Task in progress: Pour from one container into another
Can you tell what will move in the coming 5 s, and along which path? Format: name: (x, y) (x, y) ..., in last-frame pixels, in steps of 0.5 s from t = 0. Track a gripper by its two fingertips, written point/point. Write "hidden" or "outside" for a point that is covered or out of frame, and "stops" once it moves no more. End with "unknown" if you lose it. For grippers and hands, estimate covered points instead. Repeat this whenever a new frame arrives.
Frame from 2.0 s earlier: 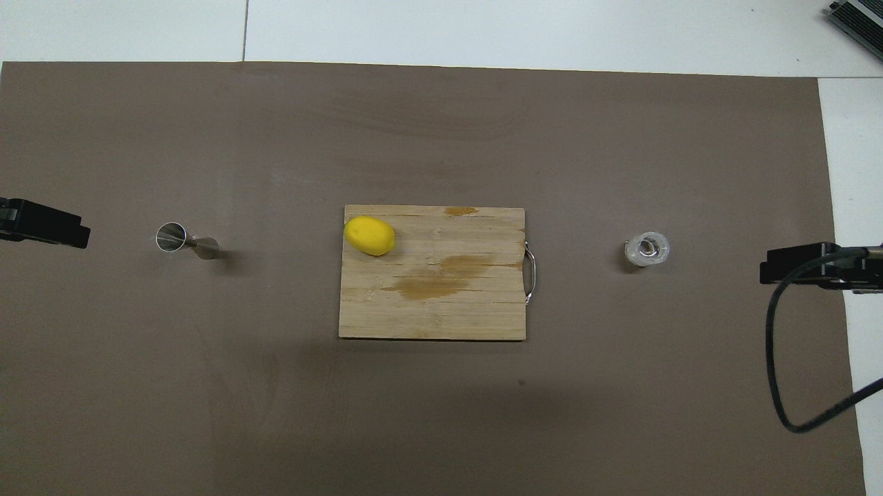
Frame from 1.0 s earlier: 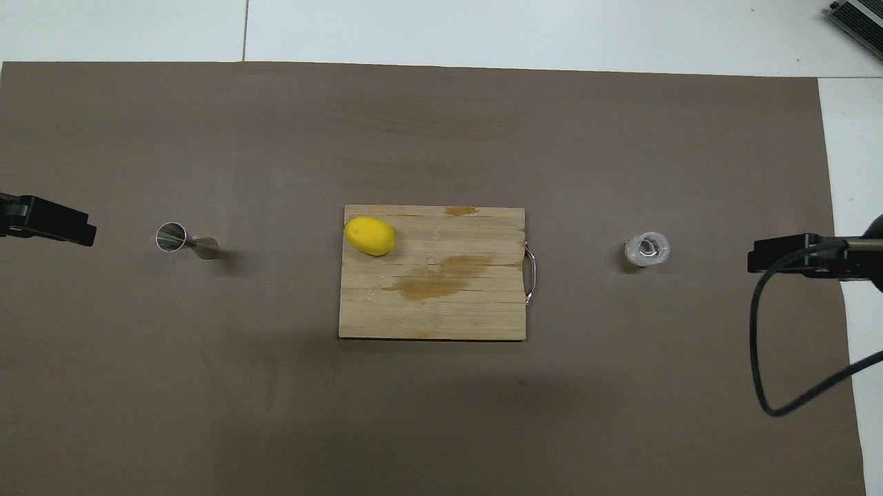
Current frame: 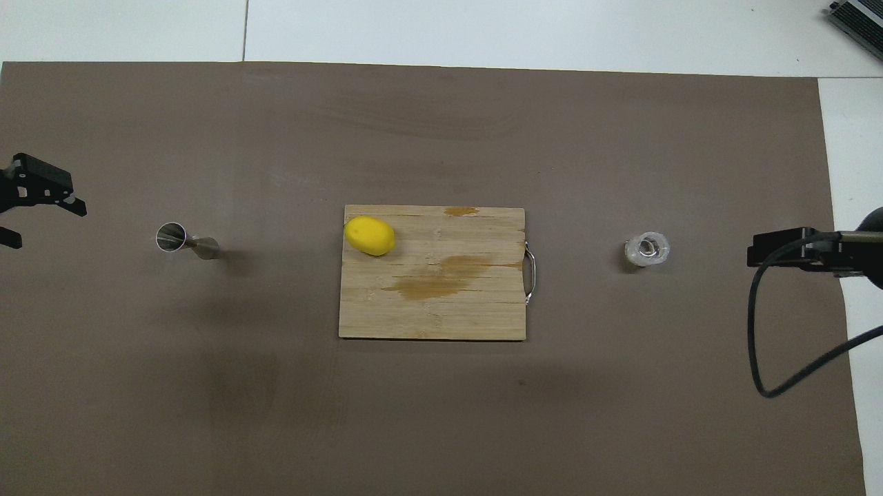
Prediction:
robot's left gripper: (77, 210)/(16, 240) (95, 201)/(48, 245) (98, 195)/(72, 249) (113, 204)/(97, 258) (130, 215)/(119, 265) (147, 219)/(139, 270) (160, 219)/(156, 268) (173, 220)/(170, 269) (179, 213)/(178, 263) stops
robot's right gripper: (835, 267)/(753, 257) (844, 246)/(763, 235) (848, 251)/(766, 240) (845, 265)/(763, 254) (835, 264)/(753, 258) (835, 262)/(753, 261) (849, 266)/(765, 263) (855, 267)/(770, 265) (862, 269)/(775, 266) stops

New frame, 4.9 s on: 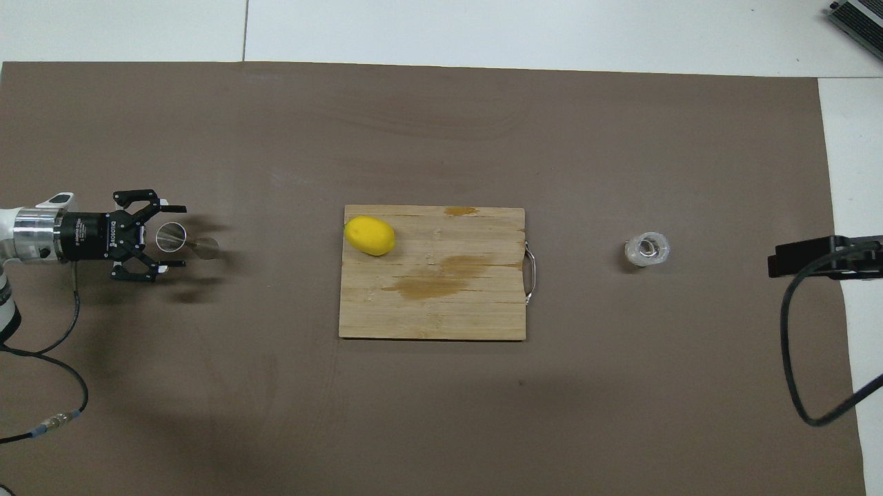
steel jigger: (186, 241) (186, 241) (186, 241) (186, 241) (186, 240) (187, 239) (185, 233) (196, 220) (218, 204) (256, 184) (303, 177)
robot's left gripper: (185, 211)/(184, 261) (186, 212)/(185, 260) (189, 217)/(189, 255) (191, 222)/(191, 253) (193, 226)/(192, 249) (195, 231)/(195, 246) (195, 225)/(196, 239) (208, 212)/(208, 226) (231, 200)/(231, 213) (266, 179)/(266, 192) (314, 169)/(315, 183)
robot's right gripper: (862, 269)/(776, 266) (874, 268)/(787, 264) (867, 251)/(784, 245) (858, 239)/(777, 233) (854, 237)/(773, 232) (854, 238)/(772, 232) (853, 240)/(772, 234) (848, 241)/(767, 236) (844, 245)/(764, 240) stops

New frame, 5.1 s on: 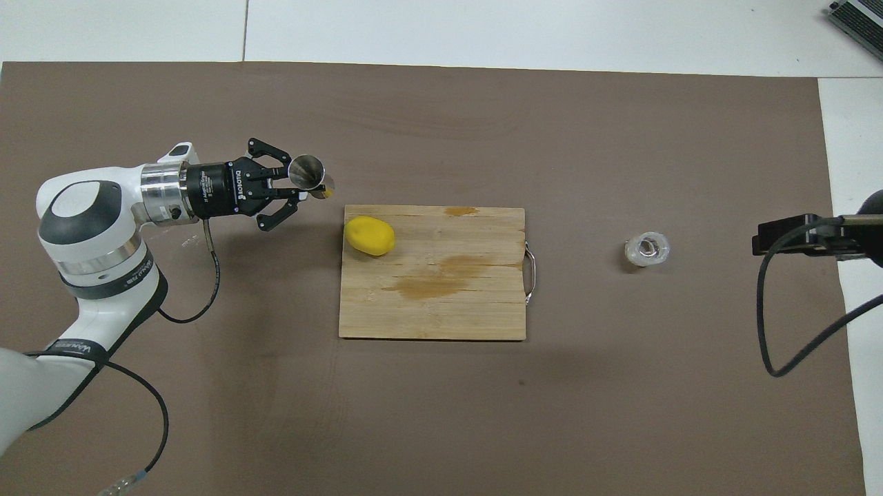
steel jigger: (312, 176) (366, 198) (403, 224) (417, 243) (426, 252) (433, 265) stops
robot's left gripper: (321, 171)/(323, 184) (374, 194)/(376, 207) (407, 216)/(411, 228) (423, 237)/(427, 249) (428, 243)/(433, 255) (434, 255)/(438, 266) (434, 259)/(438, 271) (433, 259)/(438, 275) (432, 258)/(439, 276) (431, 256)/(439, 278) (419, 243)/(436, 291)
robot's right gripper: (838, 250)/(759, 245) (836, 252)/(758, 247) (835, 257)/(756, 252) (834, 262)/(756, 257) (834, 263)/(756, 258) (833, 264)/(755, 259) (831, 266)/(754, 261) (831, 266)/(754, 261) (831, 265)/(754, 261) (829, 265)/(752, 261) (824, 258)/(751, 273)

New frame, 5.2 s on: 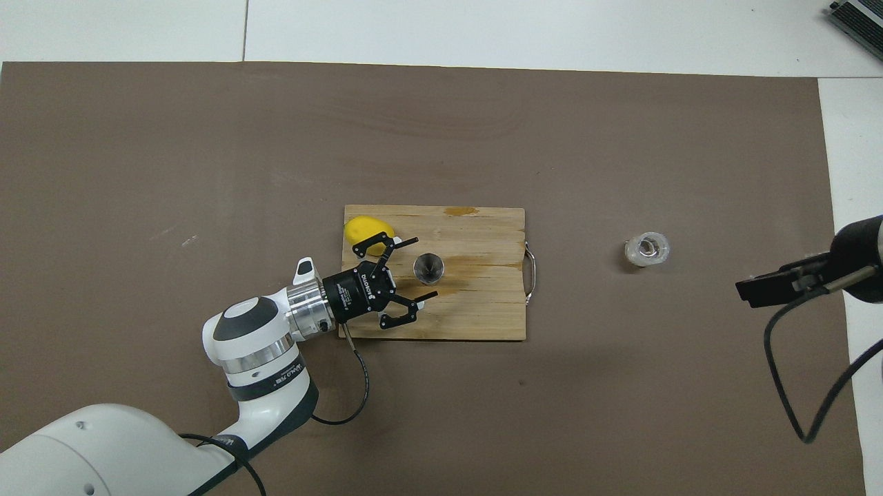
robot's left gripper: (416, 239)/(434, 288) (407, 233)/(426, 282) (392, 228)/(409, 277) (364, 228)/(373, 281) (287, 225)/(284, 281) (204, 205)/(188, 262) (156, 171)/(128, 225) (107, 151)/(66, 195) (82, 143)/(24, 168) (134, 162)/(59, 168) (146, 206)/(73, 206)
robot's right gripper: (812, 265)/(745, 288) (803, 271)/(750, 312) (793, 255)/(750, 302) (745, 254)/(721, 308) (722, 239)/(711, 292) (704, 230)/(699, 280) (681, 224)/(678, 273) (665, 229)/(663, 275) (653, 230)/(652, 276) (646, 229)/(644, 274) (638, 230)/(636, 275)

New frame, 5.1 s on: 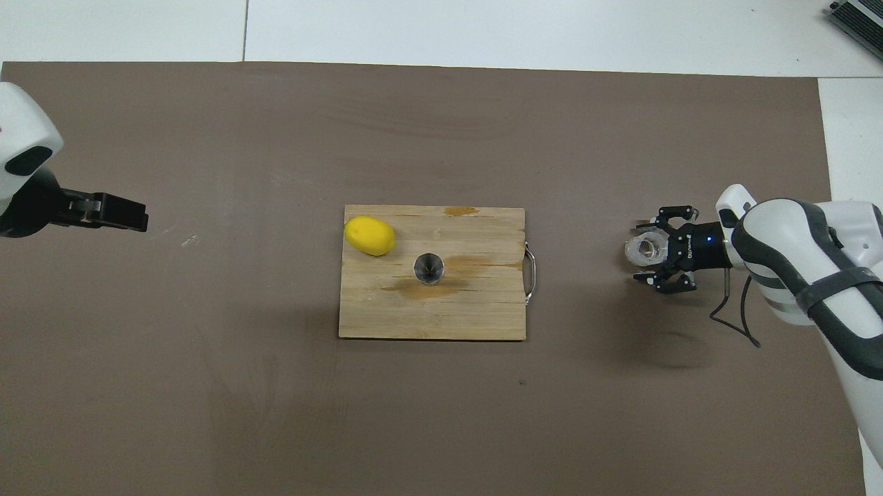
small clear glass: (647, 249) (647, 249) (646, 248) (633, 238) (614, 229) (578, 233) (547, 239) (516, 249) (489, 254) (470, 258) hidden
robot's left gripper: (141, 220)/(68, 216) (119, 226)/(42, 218) (115, 230)/(37, 222) (115, 230)/(37, 221) (119, 228)/(42, 223) stops
robot's right gripper: (638, 230)/(636, 275) (636, 234)/(634, 271) (634, 236)/(632, 264) (620, 225)/(618, 254) (602, 215)/(597, 246) (566, 221)/(560, 253) (539, 226)/(531, 259) (515, 236)/(507, 270) (490, 237)/(481, 272) (477, 239)/(470, 274) (465, 242)/(459, 277)

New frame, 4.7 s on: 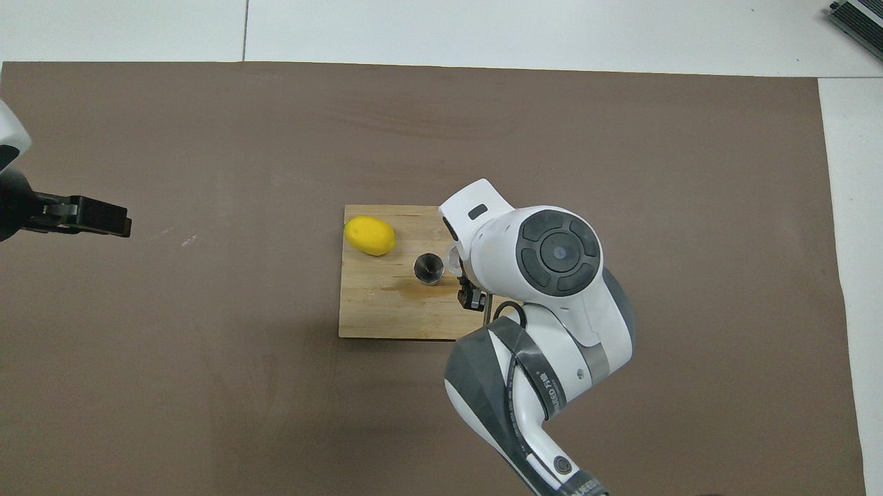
robot's right gripper: (471, 240)/(465, 275) (462, 245)/(456, 280) (463, 248)/(459, 283) (467, 247)/(464, 281) (460, 251)/(460, 286) (462, 247)/(461, 281) (459, 251)/(459, 286) (457, 253)/(457, 288) (457, 250)/(457, 285) stops

